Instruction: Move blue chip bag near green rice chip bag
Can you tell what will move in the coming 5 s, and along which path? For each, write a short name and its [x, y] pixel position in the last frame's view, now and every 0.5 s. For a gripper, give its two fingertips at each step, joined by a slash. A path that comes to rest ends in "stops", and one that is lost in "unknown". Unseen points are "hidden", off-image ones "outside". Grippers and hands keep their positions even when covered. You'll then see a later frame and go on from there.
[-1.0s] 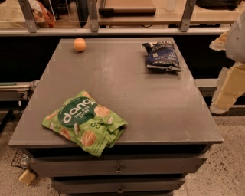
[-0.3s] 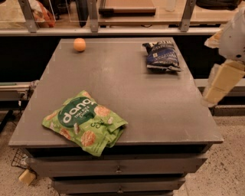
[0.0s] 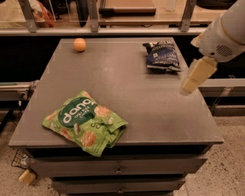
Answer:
robot gripper with tan fingers: [184, 93]/[192, 42] [162, 76]/[180, 40] [150, 63]/[174, 39] [145, 56]/[167, 41] [150, 54]/[170, 40] [153, 54]/[172, 41] [149, 57]/[168, 43] [149, 57]/[168, 44] [147, 59]/[164, 47] [147, 60]/[162, 50] [151, 58]/[160, 52]

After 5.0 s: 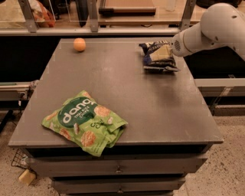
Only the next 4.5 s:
blue chip bag: [158, 57] [158, 55] [160, 51] [157, 52] [152, 71] [142, 79] [130, 88] [123, 93] [126, 99] [126, 99]
robot gripper with tan fingers: [151, 58]/[160, 52] [156, 56]/[159, 53] [160, 51]/[163, 49] [157, 51]/[161, 49] [155, 69]/[158, 65] [147, 77]/[150, 73] [135, 85]/[139, 82] [126, 90]/[132, 82] [119, 94]/[134, 73] [140, 71]/[160, 53]

